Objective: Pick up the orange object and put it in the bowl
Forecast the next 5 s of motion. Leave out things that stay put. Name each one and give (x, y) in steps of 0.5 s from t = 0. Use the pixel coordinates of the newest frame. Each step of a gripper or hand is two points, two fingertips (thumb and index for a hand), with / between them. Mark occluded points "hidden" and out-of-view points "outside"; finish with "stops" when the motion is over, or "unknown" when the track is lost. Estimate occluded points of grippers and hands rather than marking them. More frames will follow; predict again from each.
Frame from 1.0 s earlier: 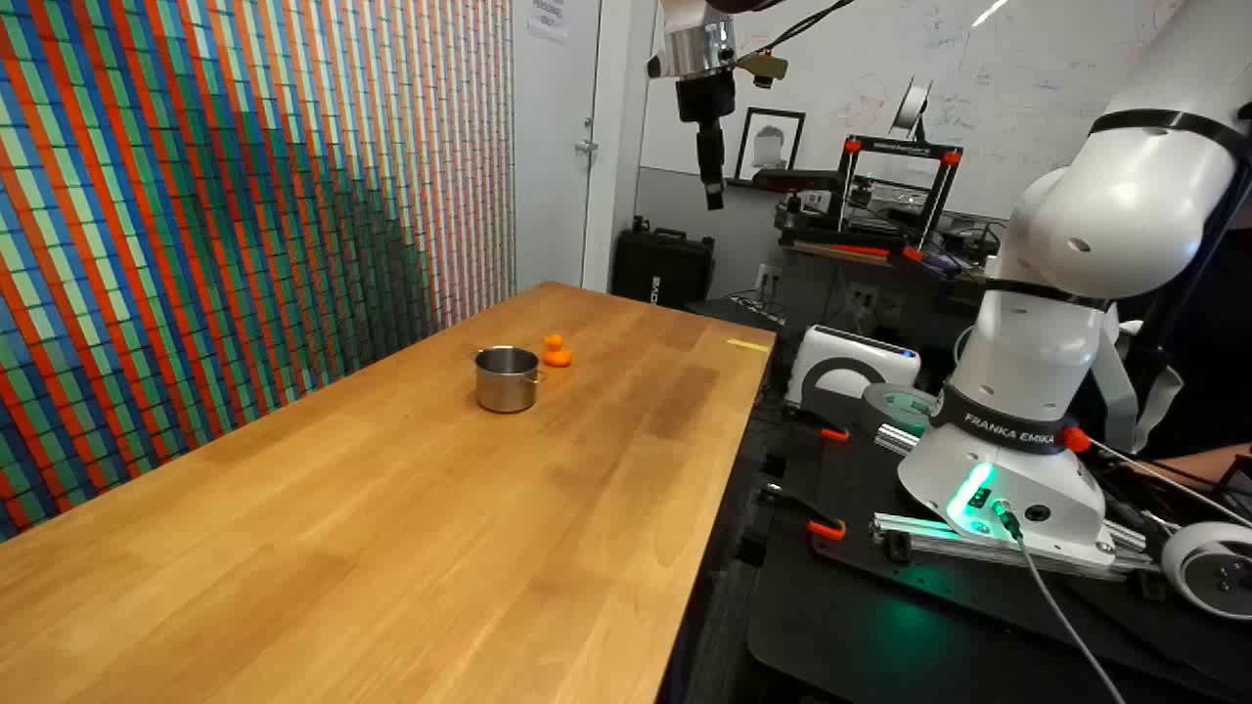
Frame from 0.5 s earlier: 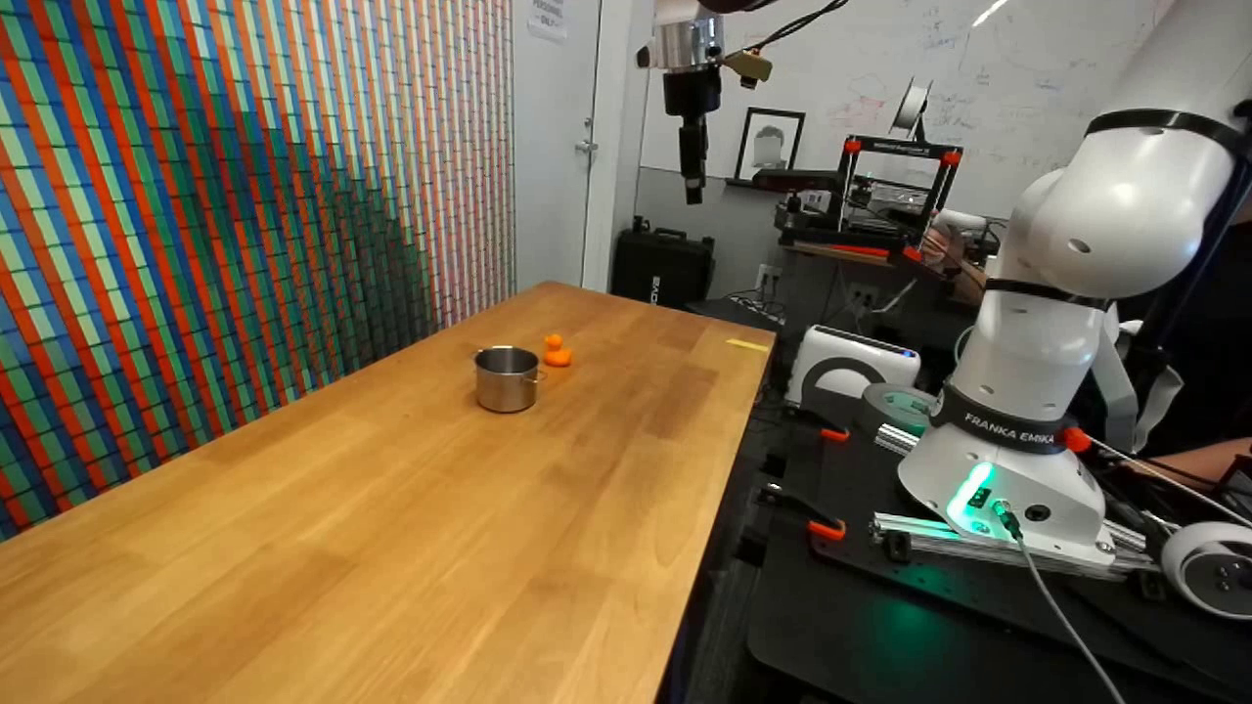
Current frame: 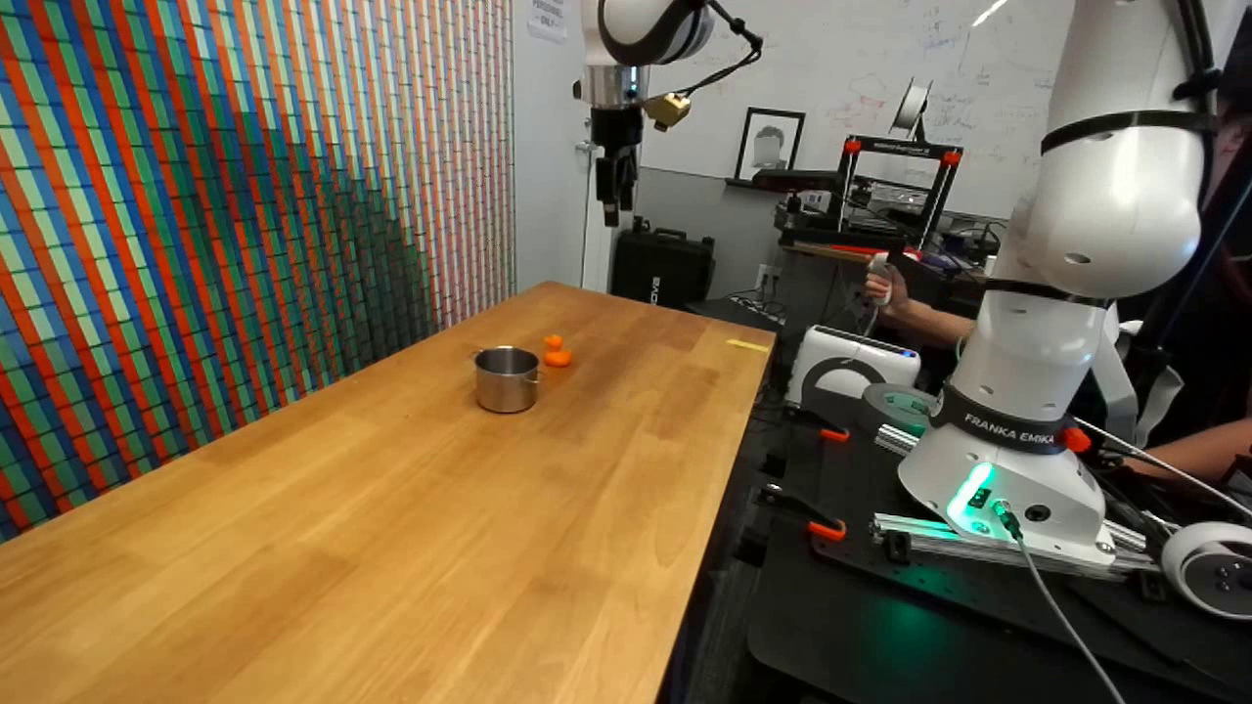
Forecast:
orange rubber duck: (558, 352) (558, 352) (557, 352) (557, 350) (556, 348) (553, 340) (541, 308) hidden hidden hidden hidden
human hand: (876, 266)/(865, 278) (862, 295)/(848, 305) (842, 310)/(826, 319) (844, 300)/(827, 309) (847, 291)/(828, 298) (853, 283)/(833, 289) (874, 279)/(853, 288) (872, 284)/(851, 288) (855, 294)/(836, 289) (890, 253)/(870, 249) (935, 211)/(913, 219)
gripper: (626, 209)/(613, 225) (613, 280)/(597, 296) (593, 311)/(573, 329) (576, 336)/(555, 355) (563, 357)/(551, 369) (557, 347)/(546, 355) (543, 312)/(531, 317) (537, 310)/(522, 313) (536, 338)/(515, 342) (551, 326)/(520, 336) (577, 246)/(551, 253)

